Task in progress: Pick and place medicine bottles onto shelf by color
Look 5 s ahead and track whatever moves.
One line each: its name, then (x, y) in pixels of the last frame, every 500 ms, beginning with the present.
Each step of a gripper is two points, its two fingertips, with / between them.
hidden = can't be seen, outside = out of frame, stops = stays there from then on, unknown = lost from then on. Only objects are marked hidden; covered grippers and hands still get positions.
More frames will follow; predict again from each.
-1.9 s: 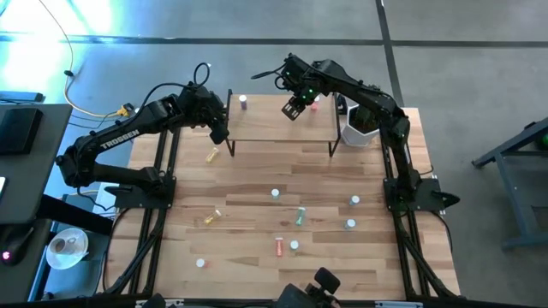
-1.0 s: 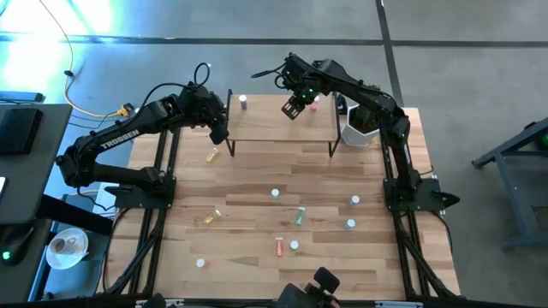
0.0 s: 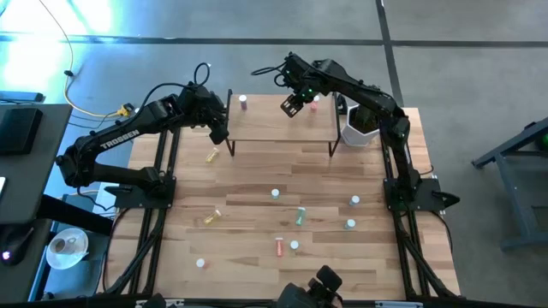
robot's right gripper: (294, 104)/(301, 99) (295, 104)/(301, 98) (296, 101)/(302, 94) (296, 128)/(299, 119) (293, 163)/(295, 155) (285, 187)/(287, 179) (284, 195)/(286, 187) (281, 197)/(282, 189) (276, 201)/(278, 193) stops

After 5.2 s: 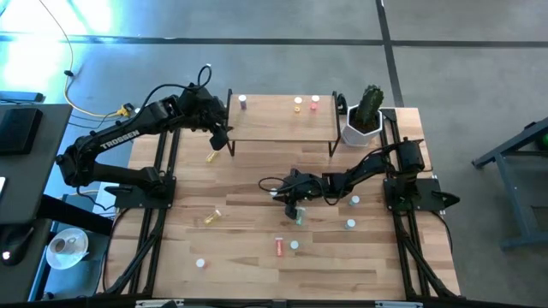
green bottle with white cap: (274, 193) (261, 192) (249, 185) (242, 180) (240, 177) (239, 175) (239, 175) (240, 171) (248, 143) (257, 108) (265, 100)
robot's left gripper: (228, 119)/(233, 129) (237, 148)/(237, 159) (239, 167)/(236, 178) (239, 170)/(236, 182) (242, 169)/(240, 181) (242, 172)/(241, 179) (242, 172)/(241, 179) (242, 170)/(241, 176) (251, 141)/(251, 147) (259, 101)/(260, 108) (269, 97)/(270, 103)
robot's right gripper: (273, 198)/(274, 194) (261, 196)/(262, 193) (249, 190)/(250, 187) (241, 184)/(242, 180) (240, 179)/(240, 175) (240, 179)/(241, 176) (241, 180)/(242, 176) (247, 176)/(250, 166) (267, 147)/(270, 137) (286, 124)/(291, 114) (292, 120)/(298, 110)

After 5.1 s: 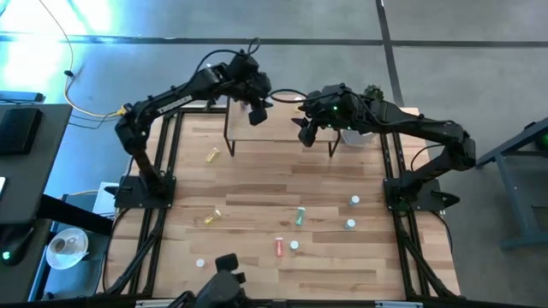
robot's left gripper: (270, 99)/(271, 105) (268, 101)/(269, 107) (266, 102)/(268, 107) (266, 102)/(268, 108) (265, 97)/(268, 107) (256, 92)/(259, 103) (257, 124)/(257, 135) (261, 151)/(260, 161) (263, 155)/(261, 166) (261, 147)/(260, 159) (260, 148)/(259, 160)
robot's right gripper: (292, 119)/(298, 110) (293, 120)/(298, 110) (293, 120)/(298, 110) (293, 120)/(298, 110) (293, 120)/(298, 110) (293, 115)/(299, 106) (298, 101)/(305, 94) (311, 92)/(319, 86) (313, 91)/(322, 88) (311, 96)/(319, 93) (312, 100)/(321, 96)

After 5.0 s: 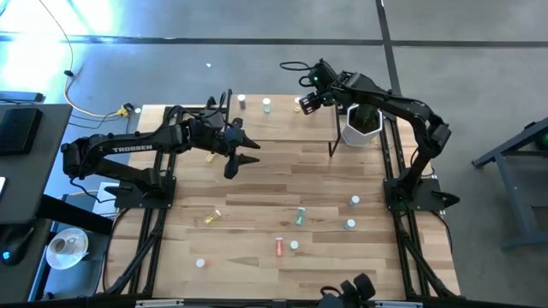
robot's left gripper: (260, 148)/(259, 160) (260, 148)/(259, 160) (260, 149)/(259, 160) (259, 149)/(259, 160) (259, 149)/(259, 160) (259, 149)/(259, 160) (259, 148)/(259, 160) (248, 142)/(249, 153) (231, 153)/(233, 164) (215, 175)/(219, 185) (208, 197)/(211, 206)
robot's right gripper: (312, 100)/(321, 96) (314, 102)/(322, 98) (315, 102)/(321, 98) (317, 103)/(322, 101) (320, 105)/(325, 102) (319, 106)/(324, 103) (319, 105)/(326, 101) (314, 106)/(321, 101) (302, 134)/(308, 127) (287, 151)/(292, 143) (284, 150)/(288, 142)

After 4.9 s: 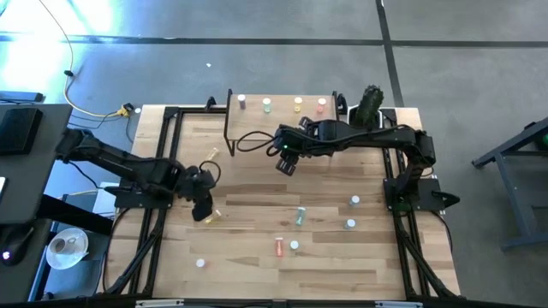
yellow bottle with white cap: (212, 216) (212, 216) (212, 216) (212, 216) (212, 216) (216, 213) (232, 198) (248, 183) (258, 169) (265, 159) (271, 158)
robot's left gripper: (209, 193)/(212, 203) (208, 206)/(211, 216) (207, 210)/(211, 219) (208, 212)/(212, 221) (208, 214)/(210, 219) (214, 216)/(216, 221) (230, 203)/(231, 208) (248, 186)/(249, 191) (259, 165)/(259, 171) (266, 159)/(267, 165) (273, 157)/(274, 163)
robot's right gripper: (284, 151)/(288, 143) (284, 149)/(289, 141) (284, 149)/(289, 141) (284, 149)/(289, 141) (284, 149)/(289, 141) (284, 149)/(288, 141) (281, 154)/(285, 147) (270, 156)/(272, 147) (267, 161)/(267, 152) (267, 163)/(266, 154) (271, 161)/(270, 152)

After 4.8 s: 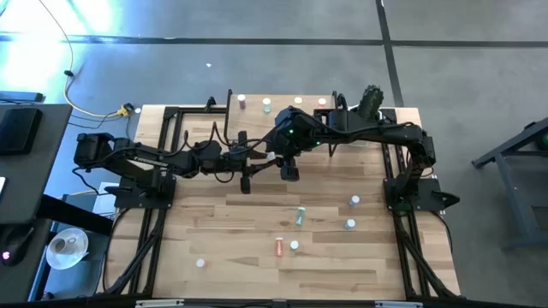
robot's left gripper: (273, 157)/(273, 163) (273, 157)/(274, 163) (273, 155)/(274, 161) (272, 153)/(274, 165) (267, 144)/(270, 157) (251, 143)/(254, 156) (247, 144)/(250, 156) stops
robot's right gripper: (268, 164)/(267, 154) (272, 162)/(271, 153) (272, 160)/(271, 155) (273, 159)/(273, 153) (291, 119)/(292, 113) (299, 106)/(302, 102) (296, 116)/(299, 112) (296, 120)/(298, 117) (296, 120)/(299, 116) (297, 120)/(301, 114) (296, 126)/(301, 119)

